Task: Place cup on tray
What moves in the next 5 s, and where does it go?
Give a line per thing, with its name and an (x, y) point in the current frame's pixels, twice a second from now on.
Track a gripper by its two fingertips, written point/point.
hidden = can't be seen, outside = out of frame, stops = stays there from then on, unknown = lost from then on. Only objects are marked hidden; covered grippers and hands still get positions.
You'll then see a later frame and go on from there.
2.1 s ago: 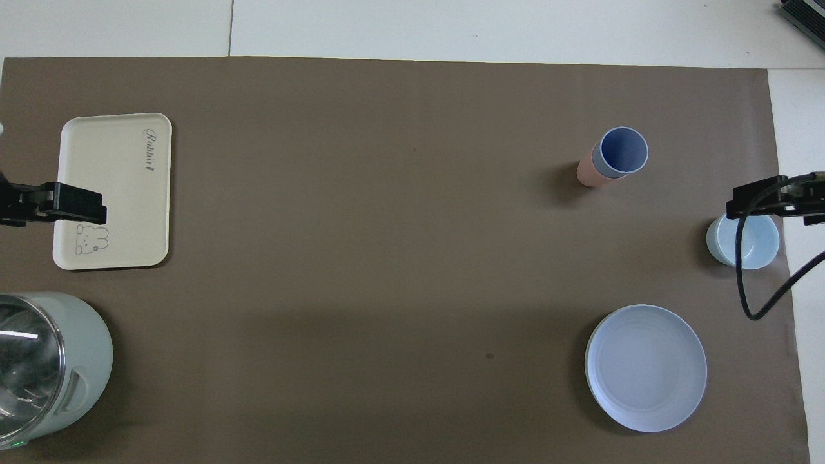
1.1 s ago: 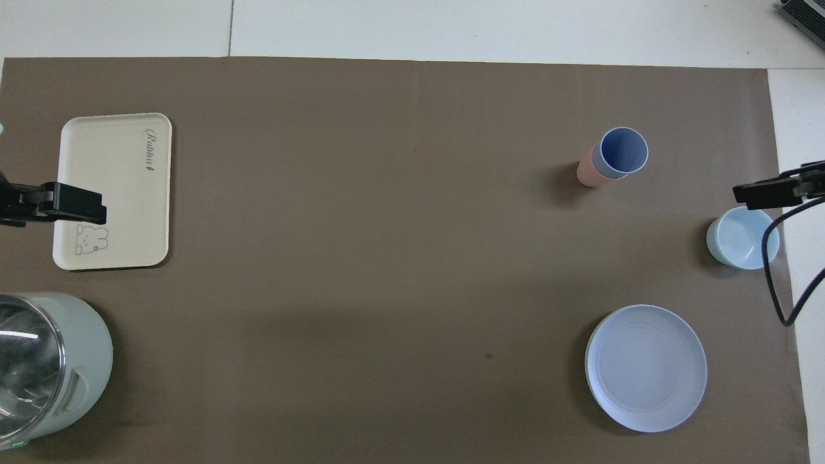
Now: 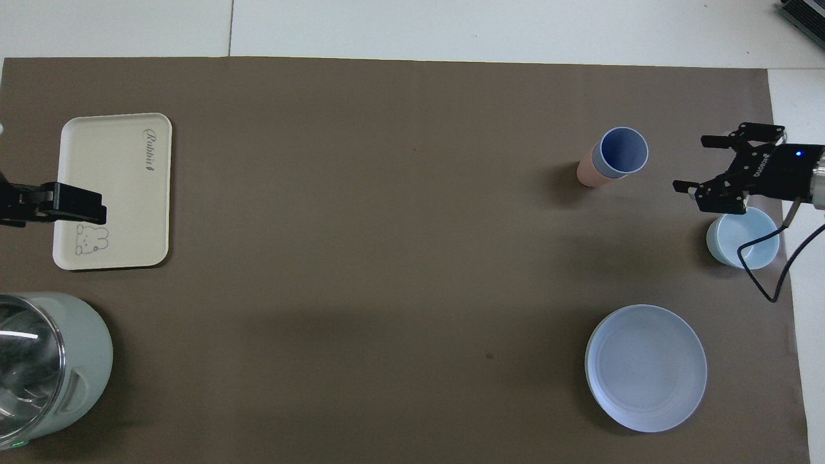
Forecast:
blue cup: (612, 156) (612, 156) (612, 156) (609, 155) (607, 156) (606, 157) (609, 147) (607, 131) (515, 146) (458, 168) (452, 163)
pink cup: (605, 162) (605, 162) (604, 162) (601, 161) (599, 163) (598, 164) (602, 154) (603, 140) (518, 155) (468, 176) (463, 171)
robot's left gripper: (97, 214)/(21, 218) (98, 215)/(22, 218) (97, 217)/(21, 221) (98, 217)/(22, 221) (98, 217)/(22, 220) (97, 215)/(22, 218) (96, 211)/(23, 215) (159, 185)/(108, 198) (320, 126)/(279, 154) (432, 129)/(391, 152) (443, 152)/(412, 165)
robot's right gripper: (700, 142)/(674, 183) (665, 148)/(644, 183) (638, 144)/(619, 180) (626, 144)/(608, 181) (607, 143)/(588, 179) (600, 147)/(583, 178) (603, 137)/(585, 169) (602, 126)/(581, 164) (523, 146)/(497, 189) (486, 161)/(460, 207) (483, 157)/(456, 204)

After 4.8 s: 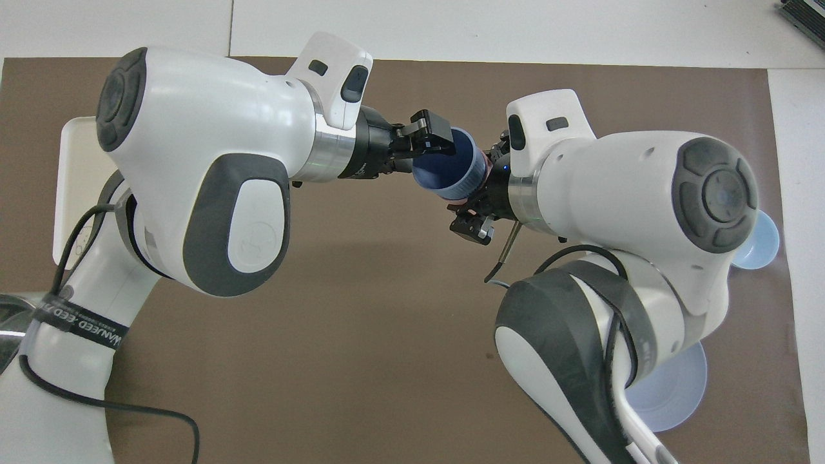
blue cup: (451, 164) (453, 161) (401, 136) (218, 95) (52, 120) (42, 149) (70, 163) (84, 171) stops
pink cup: (463, 171) (465, 170) (462, 172) (494, 156) (576, 120) (607, 127) (613, 150) (608, 160) (604, 166) (606, 172) (605, 174)
robot's left gripper: (447, 143)/(408, 160) (429, 164)/(425, 165) (400, 148)/(397, 150) (182, 93)/(179, 95) (2, 120)/outside (8, 152)/(6, 153) (41, 163)/(39, 164) (49, 152)/(18, 165) (48, 140)/outside (64, 150)/outside (56, 227)/outside
robot's right gripper: (483, 157)/(456, 204) (485, 156)/(458, 203) (480, 158)/(453, 205) (511, 144)/(482, 188) (587, 100)/(559, 136) (607, 112)/(585, 142) (610, 138)/(594, 169) (607, 145)/(591, 178) (602, 149)/(585, 183) (607, 153)/(588, 192) (609, 149)/(591, 190)

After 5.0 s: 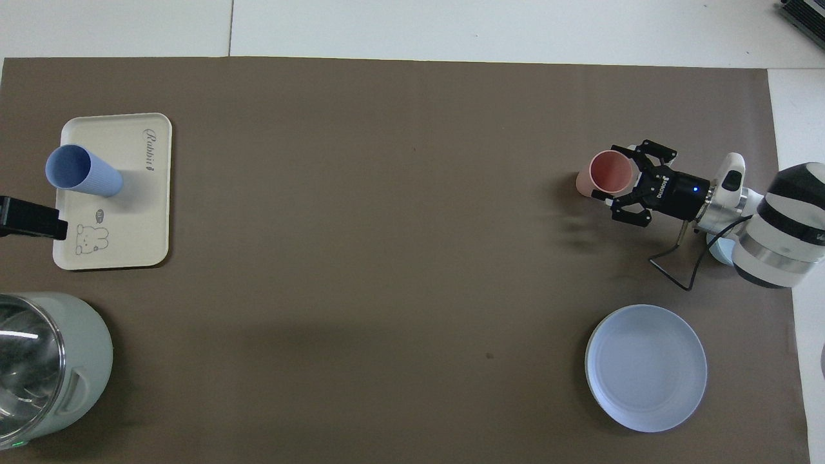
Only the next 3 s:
robot's left gripper: (57, 229)/outside (51, 225)/outside (60, 223)/outside (90, 181)/(19, 179) (112, 191)/(45, 188) (95, 194)/(22, 189) (89, 196)/(15, 192)
robot's right gripper: (610, 148)/(592, 189) (646, 131)/(627, 175) (677, 146)/(649, 187) (698, 173)/(646, 194) (775, 204)/(707, 207) (813, 230)/(738, 223) (770, 238)/(696, 230)

